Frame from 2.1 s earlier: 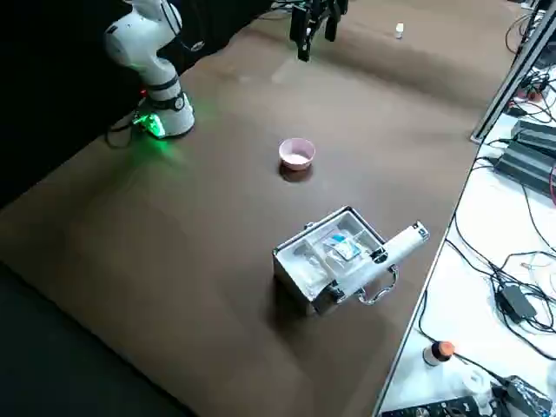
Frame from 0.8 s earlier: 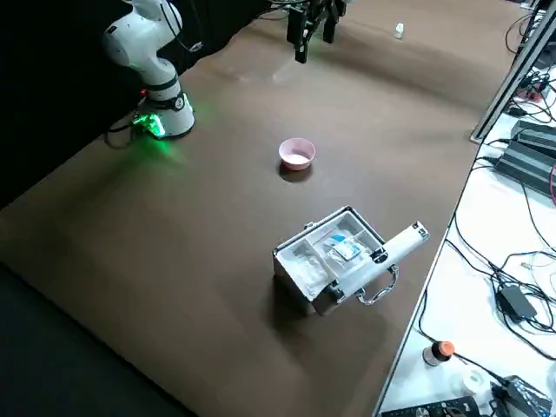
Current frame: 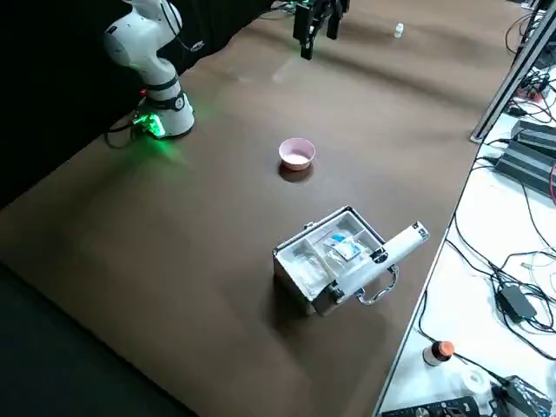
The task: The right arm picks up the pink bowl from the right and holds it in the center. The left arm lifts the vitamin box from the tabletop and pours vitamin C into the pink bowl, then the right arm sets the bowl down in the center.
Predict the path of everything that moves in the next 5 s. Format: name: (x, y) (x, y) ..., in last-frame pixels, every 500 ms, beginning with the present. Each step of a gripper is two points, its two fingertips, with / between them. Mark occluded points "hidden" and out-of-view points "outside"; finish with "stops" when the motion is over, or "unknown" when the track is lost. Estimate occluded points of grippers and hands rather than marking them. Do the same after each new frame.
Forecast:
robot's left gripper: outside outside outside outside outside/(427, 9) (403, 14)/(417, 22) (400, 20)/(414, 26) (397, 24)/(411, 31) (396, 25)/(408, 31) (397, 27)/(405, 31) (399, 29)/(405, 31)
robot's right gripper: (306, 59)/(330, 40) (319, 50)/(339, 32) (323, 49)/(342, 31) (319, 57)/(339, 39) (316, 97)/(335, 78) (297, 137)/(317, 118) (284, 156)/(301, 140) (283, 156)/(294, 145) (282, 163)/(289, 155) (281, 165)/(288, 158) (282, 164)/(287, 159)

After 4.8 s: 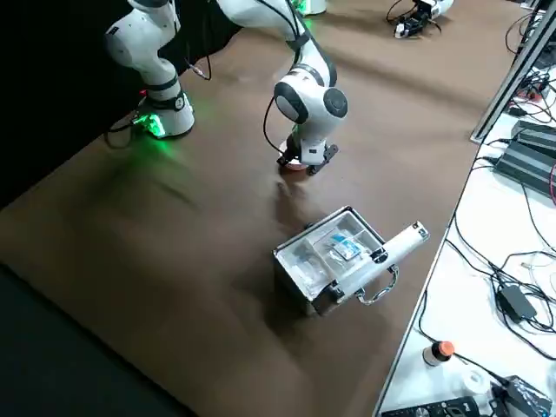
pink bowl: (297, 154) (296, 154) (296, 154) (299, 149) (317, 125) (334, 101) (349, 81) (356, 71) (362, 62) (367, 54) (370, 51)
small white vitamin bottle: (400, 30) (410, 28) (420, 26) (427, 26) (421, 34) (415, 43) (411, 47) (409, 43) (408, 39) stops
robot's left gripper: (398, 29)/(404, 31) (406, 26)/(412, 28) (420, 21)/(427, 22) (428, 23)/(435, 23) (423, 35)/(432, 35) (416, 45)/(425, 45) (412, 48)/(422, 47) (419, 36)/(429, 35) (411, 37)/(421, 36) (411, 36)/(419, 34) (407, 37)/(414, 35)
robot's right gripper: (281, 165)/(288, 159) (281, 164)/(286, 160) (283, 163)/(284, 161) (284, 161)/(285, 160) (297, 146)/(297, 145) (320, 113)/(320, 112) (336, 81)/(336, 81) (344, 61)/(345, 61) (351, 53)/(352, 53) (354, 50)/(354, 50) (356, 45)/(357, 45)

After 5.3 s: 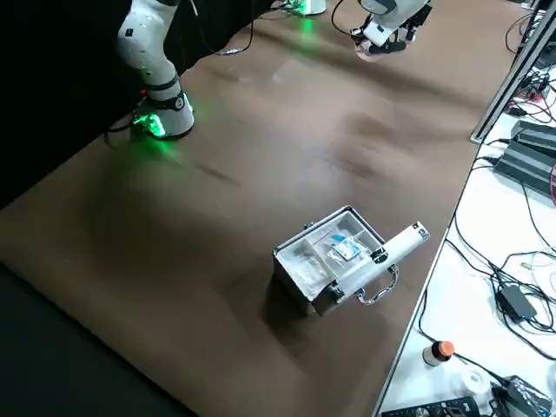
robot's left gripper: (407, 36)/(414, 35) (408, 29)/(413, 27) (402, 28)/(406, 27) (402, 31)/(405, 30) (405, 25)/(408, 24) (403, 30)/(404, 29) (400, 31)/(401, 31) (399, 32)/(399, 32) (399, 32)/(398, 33) (400, 32)/(398, 33) (405, 29)/(403, 30)

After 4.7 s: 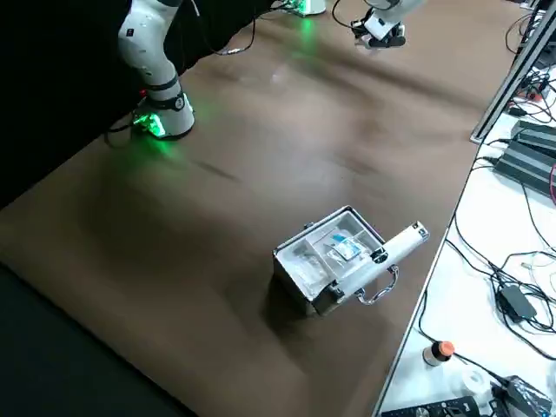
pink bowl: (371, 41) (371, 40) (372, 39) (373, 38) (374, 39) (374, 39) (375, 39) (375, 40) (376, 42) (376, 50) (377, 62)
small white vitamin bottle: hidden hidden hidden hidden hidden hidden hidden (407, 18) (415, 15) (422, 17) (426, 24)
robot's left gripper: (401, 31)/(400, 32) (407, 27)/(405, 27) (405, 26)/(403, 26) (403, 27)/(400, 27) (400, 31)/(397, 31) (404, 30)/(402, 31) (401, 32)/(402, 31) (404, 24)/(410, 23) (411, 14)/(419, 14) (424, 9)/(432, 11) (429, 20)/(437, 21)
robot's right gripper: (357, 36)/(358, 36) (357, 36)/(358, 36) (359, 34)/(359, 34) (359, 35)/(360, 35) (360, 36)/(361, 36) (361, 35)/(361, 35) (361, 35)/(362, 35) (361, 35)/(362, 35) (361, 35)/(362, 35) (363, 40)/(364, 40) (359, 56)/(360, 56)

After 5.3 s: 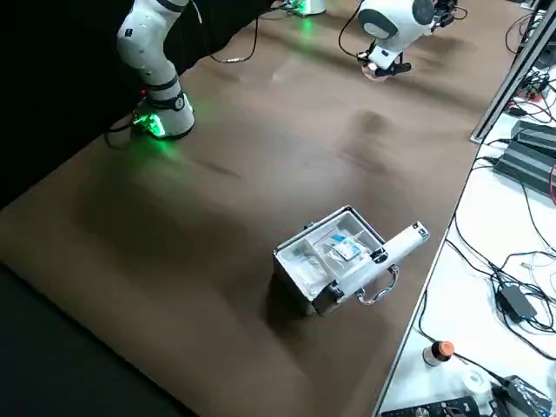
pink bowl: (377, 69) (378, 77) (379, 86) stops
small white vitamin bottle: (428, 28) (421, 34) (414, 41) (412, 44) (411, 44) (411, 44) (411, 44) hidden hidden hidden (411, 44)
robot's left gripper: (428, 24)/(436, 25) (424, 30)/(432, 30) (416, 38)/(423, 39) (411, 42)/(418, 43) (406, 43)/(419, 47) (415, 32)/(434, 35) outside/(460, 2) outside outside outside outside
robot's right gripper: (364, 64)/(365, 64) (368, 76)/(368, 76) (367, 85)/(368, 85) (365, 87)/(366, 86) (365, 88)/(366, 87) (362, 89)/(370, 86) (371, 80)/(388, 73) (375, 81)/(391, 72) (375, 78)/(391, 67) (360, 68)/(376, 51) (355, 71)/(374, 50)

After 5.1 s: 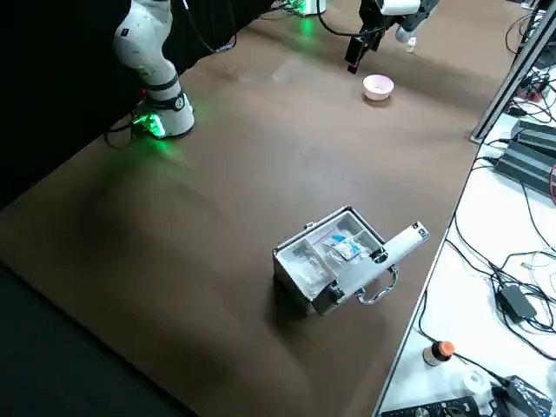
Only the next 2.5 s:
robot's right gripper: (353, 71)/(372, 50) (344, 77)/(364, 58) (333, 63)/(353, 42) (323, 55)/(344, 34) (317, 58)/(336, 38) (317, 44)/(337, 24)

